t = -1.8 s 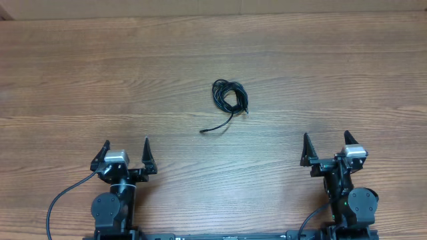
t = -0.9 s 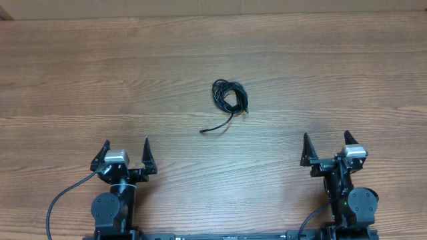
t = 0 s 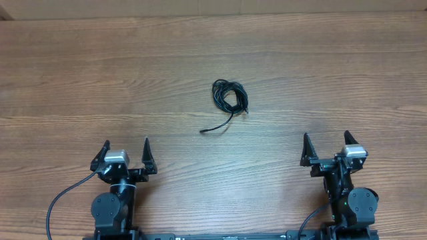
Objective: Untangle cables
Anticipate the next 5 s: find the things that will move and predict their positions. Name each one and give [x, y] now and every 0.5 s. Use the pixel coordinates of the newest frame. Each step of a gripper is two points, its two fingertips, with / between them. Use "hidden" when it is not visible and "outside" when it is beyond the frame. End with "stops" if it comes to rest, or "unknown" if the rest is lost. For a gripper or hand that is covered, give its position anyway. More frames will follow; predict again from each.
black cable with slim plugs: [229, 101] [229, 101] [229, 101] [229, 101] [229, 101] [229, 101] [229, 101] [231, 102] [232, 102] [235, 94] [234, 87]
black cable with USB plug: [230, 97] [230, 97] [230, 97] [230, 97] [230, 97] [230, 97] [230, 97] [230, 102] [230, 106] [230, 106] [227, 111]
robot's left gripper: [110, 142]/[146, 140] [111, 141]/[146, 139] [115, 149]/[148, 145] [115, 142]/[149, 135] [125, 135]/[157, 127] [167, 73]/[198, 75] [210, 78]/[230, 81] [219, 103]/[220, 103] [228, 89]/[228, 89] [245, 76]/[245, 76] [249, 64]/[249, 64]
robot's right gripper: [307, 135]/[344, 132] [307, 134]/[344, 131] [309, 136]/[343, 136] [303, 122]/[336, 125] [288, 99]/[318, 100] [276, 97]/[305, 98] [287, 106]/[318, 111] [287, 108]/[318, 113] [270, 109]/[296, 112] [258, 104]/[278, 104] [249, 98]/[266, 97]

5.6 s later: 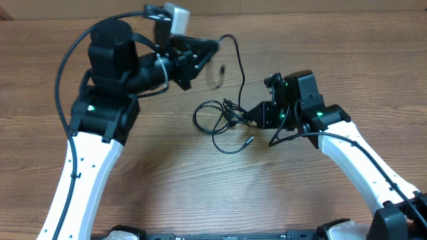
black cable with slim plugs: [230, 83] [227, 113] [225, 131] [228, 127] [237, 119] [245, 110] [236, 103] [229, 106] [240, 102] stops
black cable with USB plug: [222, 121] [231, 130] [238, 135] [241, 132] [249, 124] [256, 115] [250, 107] [243, 106] [251, 105] stops
robot's left gripper: [212, 45]/[213, 45] [178, 61]/[188, 61] [223, 107]/[236, 107] [244, 136]/[251, 136] [259, 97]/[259, 97] [270, 98]/[270, 98] [239, 97]/[239, 97] [237, 107]/[237, 107] [251, 99]/[251, 99] [255, 97]/[255, 97] [255, 96]/[255, 96]
robot's right gripper: [251, 115]/[251, 115] [248, 123]/[259, 124] [276, 126]/[296, 132] [281, 123]/[300, 131] [273, 120]/[291, 126] [268, 121]/[268, 121] [271, 128]/[272, 128] [257, 126]/[269, 131] [250, 130]/[258, 135] [254, 126]/[260, 130] [256, 124]/[257, 124]

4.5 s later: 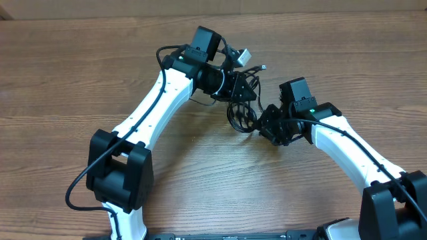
black cable with slim plugs: [241, 100] [239, 101] [234, 103] [217, 109] [213, 114] [209, 109] [207, 109] [205, 110] [202, 110] [206, 108] [212, 106]
black cable with USB plug: [251, 104] [250, 105] [247, 105] [237, 106] [233, 109] [233, 108] [233, 107] [233, 107] [233, 107] [235, 106] [238, 104]
robot's left gripper: [255, 97]/[255, 97] [255, 96]/[255, 96] [243, 101]/[243, 101] [209, 106]/[223, 107] [201, 112]/[216, 114] [202, 102]/[215, 103] [209, 105]/[225, 107] [199, 119]/[205, 121] [174, 103]/[184, 103] [175, 103]/[184, 103] [187, 103]/[189, 103]
robot's right gripper: [254, 126]/[260, 130] [256, 124]/[257, 124] [254, 129]/[254, 129] [254, 130]/[256, 131] [253, 126]/[263, 131] [240, 118]/[255, 118] [238, 120]/[253, 115] [232, 119]/[246, 112] [223, 119]/[237, 105] [221, 120]/[227, 113] [238, 112]/[238, 112]

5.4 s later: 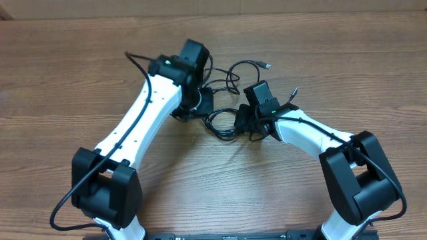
black cable with slim plugs: [216, 105] [218, 105] [220, 105] [222, 105] [222, 105] [222, 105] [224, 106] [225, 107] [225, 109] [232, 107] [232, 107]
robot's left gripper: [200, 116]/[206, 115] [208, 126]/[219, 119] [208, 130]/[218, 122] [211, 135]/[220, 128] [210, 137]/[218, 130] [211, 137]/[219, 131] [212, 138]/[219, 133] [214, 137]/[214, 137] [186, 108]/[187, 108] [191, 118]/[213, 108] [219, 139]/[236, 129]
robot's right gripper: [241, 121]/[241, 121] [242, 124]/[242, 124] [242, 125]/[242, 125] [242, 125]/[242, 125] [242, 126]/[242, 126] [243, 126]/[243, 126] [243, 127]/[243, 127] [243, 129]/[243, 129] [249, 129]/[249, 129] stops

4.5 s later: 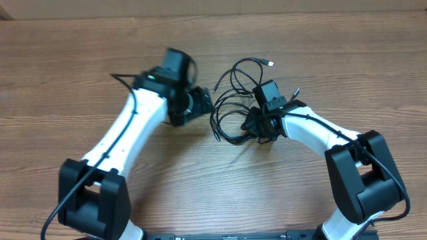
black cable with slim plugs: [232, 107] [232, 107] [234, 107] [233, 107] [229, 108] [224, 111] [222, 114] [224, 116] [227, 119] stops
black cable with USB plug: [243, 103] [243, 103] [245, 102] [244, 102] [242, 103] [238, 107] [233, 111] [235, 111] stops
robot's left gripper: [191, 118]/[213, 108] [219, 139]/[236, 129] [225, 136]/[229, 133] [219, 128]/[219, 128] [183, 120]/[203, 105] [179, 120]/[200, 108] [184, 109]/[204, 101] [205, 105]/[227, 103] [210, 114]/[223, 113] [220, 114]/[232, 113] [223, 123]/[230, 123]
robot's right gripper: [252, 127]/[252, 127] [252, 127]/[252, 127] [252, 128]/[252, 128] [251, 129]/[251, 129] [254, 129]/[254, 129] [241, 128]/[241, 128] [236, 118]/[242, 116] [242, 110]/[252, 109] [261, 99]/[271, 102] stops

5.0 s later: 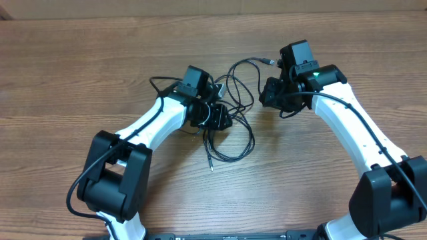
black cable with slim plugs: [228, 120] [225, 108] [219, 90] [197, 50] [170, 82] [149, 111] [150, 113] stops
black cable with USB plug: [237, 112] [236, 111] [233, 108] [219, 90] [215, 93] [212, 96] [211, 98] stops
robot's left gripper: [223, 123]/[230, 123] [236, 87]/[236, 87] [225, 66]/[226, 66] outside [142, 28]/[142, 28] [138, 89]/[138, 89] [131, 103]/[131, 103] [134, 101]/[134, 101] [136, 100]/[137, 100] stops
robot's right gripper: [262, 99]/[271, 102] [254, 99]/[267, 103] [248, 98]/[260, 101] [249, 99]/[262, 103] [249, 101]/[263, 105] [244, 107]/[264, 106] [225, 106]/[245, 101] [216, 85]/[236, 82] [202, 65]/[225, 66] [201, 58]/[223, 63] [195, 61]/[217, 67]

